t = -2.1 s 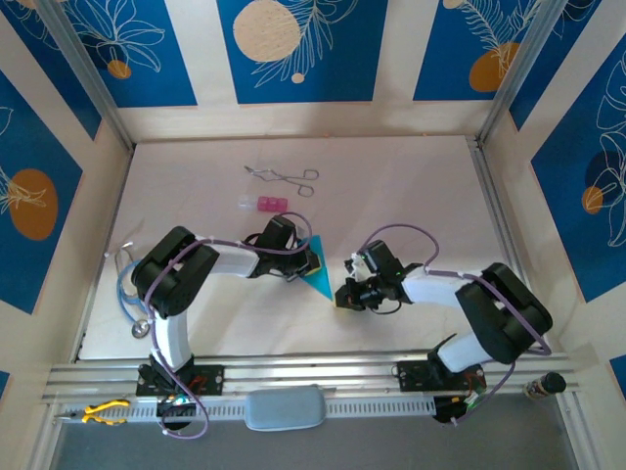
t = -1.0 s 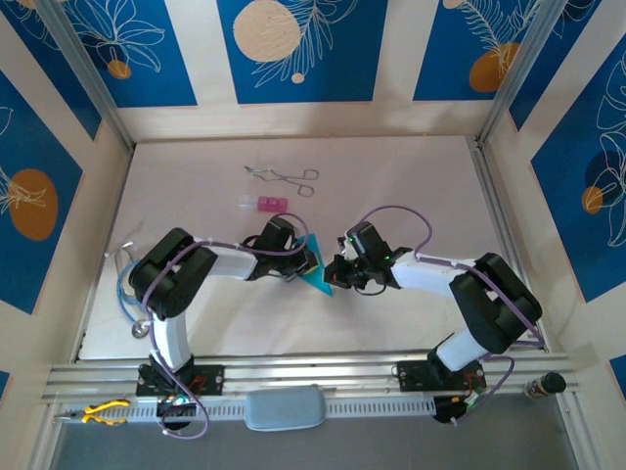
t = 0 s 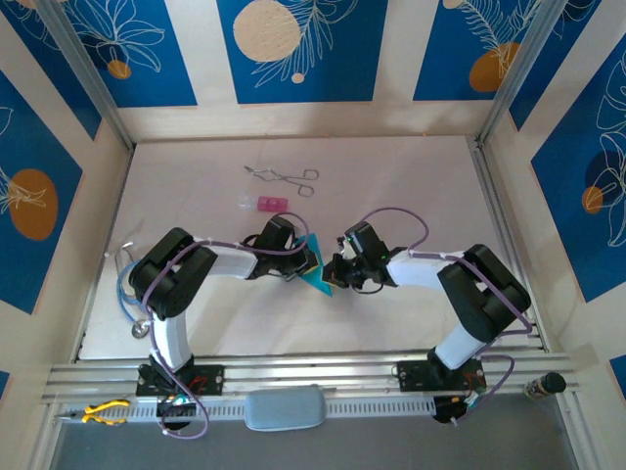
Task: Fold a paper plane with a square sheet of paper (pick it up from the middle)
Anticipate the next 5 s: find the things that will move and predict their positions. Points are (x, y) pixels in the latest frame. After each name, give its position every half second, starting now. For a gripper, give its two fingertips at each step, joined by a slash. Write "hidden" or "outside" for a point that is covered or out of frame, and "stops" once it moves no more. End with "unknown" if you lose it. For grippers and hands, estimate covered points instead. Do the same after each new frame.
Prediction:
robot's left gripper: (316, 265)/(316, 264) (316, 265)/(316, 264) (315, 259)/(317, 258) (317, 264)/(318, 264) (306, 259)/(306, 259) (296, 251)/(296, 250) (282, 237)/(282, 237) (296, 232)/(296, 232) (312, 256)/(312, 256) stops
robot's right gripper: (323, 278)/(324, 278) (320, 276)/(320, 276) (323, 277)/(323, 277) (324, 278)/(324, 278) (325, 278)/(325, 278) (325, 278)/(325, 278) (326, 278)/(326, 278) (326, 278)/(326, 278) (326, 278)/(326, 278) (326, 277)/(326, 277) (311, 272)/(311, 272)

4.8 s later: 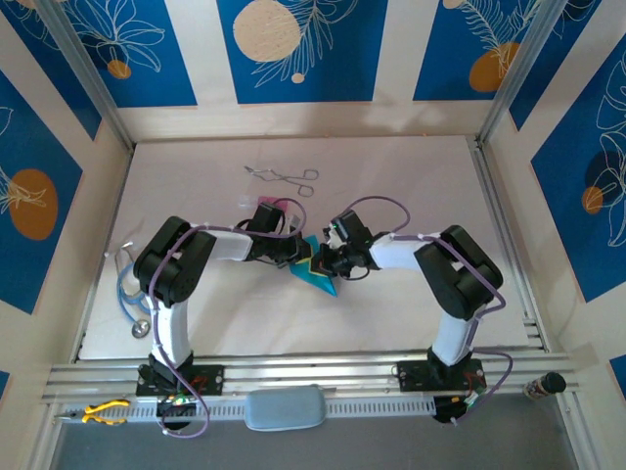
robot's left gripper: (311, 256)/(312, 256) (311, 257)/(311, 257) (311, 257)/(311, 257) (311, 257)/(311, 256) (311, 257)/(311, 256) (311, 257)/(311, 256) (311, 256)/(311, 256) (314, 253)/(315, 253) (316, 272)/(316, 272) (307, 260)/(307, 260) (300, 249)/(301, 248)
robot's right gripper: (312, 270)/(312, 270) (319, 281)/(319, 281) (332, 294)/(332, 294) (334, 295)/(334, 295) (327, 294)/(327, 294) (335, 290)/(335, 290) (323, 279)/(323, 279) stops

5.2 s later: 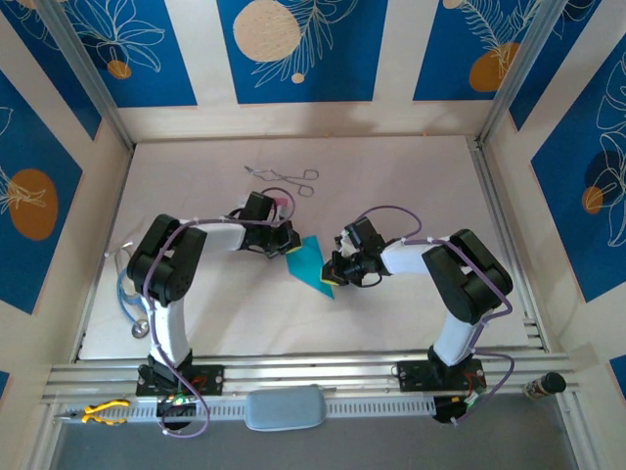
folded turquoise paper: (308, 264) (308, 264) (310, 266) (312, 268) (312, 268) (312, 268) (312, 268) (311, 268) (312, 269) (336, 251) (359, 233)
robot's left gripper: (300, 246)/(300, 245) (287, 237)/(287, 237) (300, 231)/(300, 231) (312, 259)/(312, 259) (310, 260)/(310, 260) (310, 260)/(310, 260) (310, 260)/(310, 260) (309, 259)/(310, 259) (310, 259)/(310, 259) (308, 254)/(313, 251) (291, 228)/(299, 225)
robot's right gripper: (324, 279)/(324, 279) (324, 279)/(324, 279) (325, 279)/(325, 279) (329, 281)/(331, 282) (338, 294)/(344, 297) (337, 299)/(343, 302) (334, 293)/(340, 296) (332, 289)/(337, 292) (331, 289)/(334, 291) (335, 289)/(335, 289) (362, 259)/(362, 259)

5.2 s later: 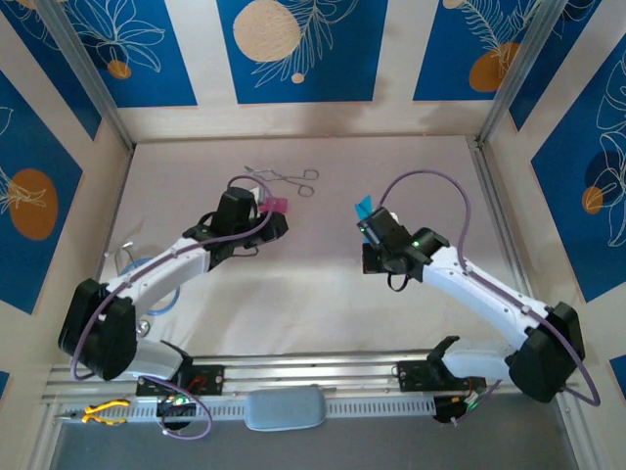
folded turquoise paper: (369, 225) (346, 246) (318, 263) (317, 265) (317, 265) (317, 265) (316, 269) stops
robot's left gripper: (276, 227)/(285, 224) (246, 229)/(256, 224) (232, 232)/(245, 226) (247, 239)/(259, 234) (230, 239)/(257, 227) (217, 237)/(246, 228) (250, 240)/(264, 235) (291, 247)/(298, 244) (311, 260)/(315, 258) (307, 268)/(310, 267) (308, 269)/(309, 269)
robot's right gripper: (378, 257)/(378, 257) (358, 272)/(358, 272) (316, 292)/(324, 287) (330, 274)/(336, 274) (323, 273)/(327, 274) (321, 282)/(323, 282) (316, 286)/(317, 287) (319, 265)/(322, 266) (349, 276)/(353, 278) (341, 282)/(346, 286) (332, 275)/(339, 280)

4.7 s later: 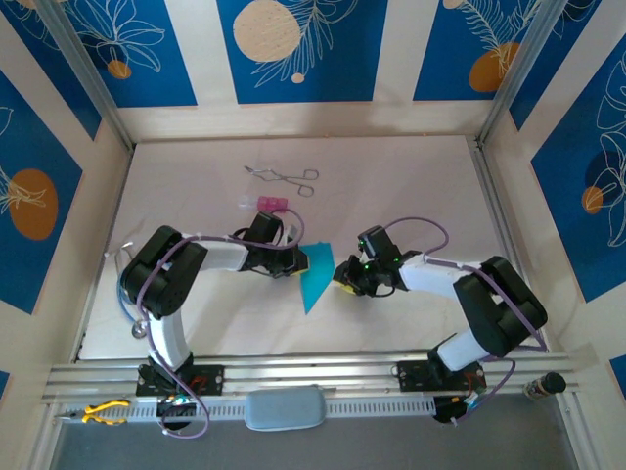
robot's right gripper: (337, 279)/(344, 284) (332, 274)/(339, 279) (333, 272)/(340, 276) (331, 274)/(338, 279) (332, 273)/(338, 277) (333, 257)/(340, 262) (330, 260)/(337, 264) (327, 257)/(332, 262) (326, 263)/(332, 268) (326, 260)/(329, 262) (335, 262)/(335, 262)

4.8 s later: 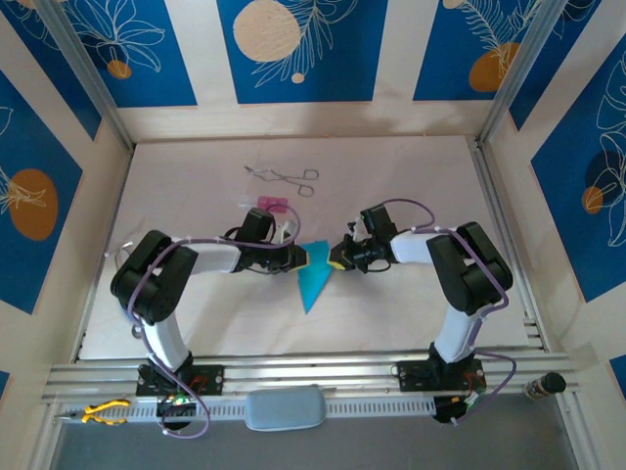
folded turquoise paper: (315, 270) (323, 269) (323, 270) (323, 270) (323, 268) (325, 267) (329, 267) stops
robot's left gripper: (306, 263)/(308, 262) (309, 261)/(310, 260) (312, 267)/(312, 266) (312, 268)/(313, 268) (312, 268)/(313, 268) (311, 268)/(313, 267) (307, 255)/(312, 254) (310, 266)/(318, 269) (314, 276)/(323, 285) (316, 284)/(327, 298) (320, 280)/(330, 293)
robot's right gripper: (329, 261)/(329, 261) (341, 264)/(341, 264) (340, 266)/(341, 267) (335, 260)/(339, 264) (333, 257)/(337, 261) (336, 259)/(336, 259) (343, 259)/(343, 259) stops

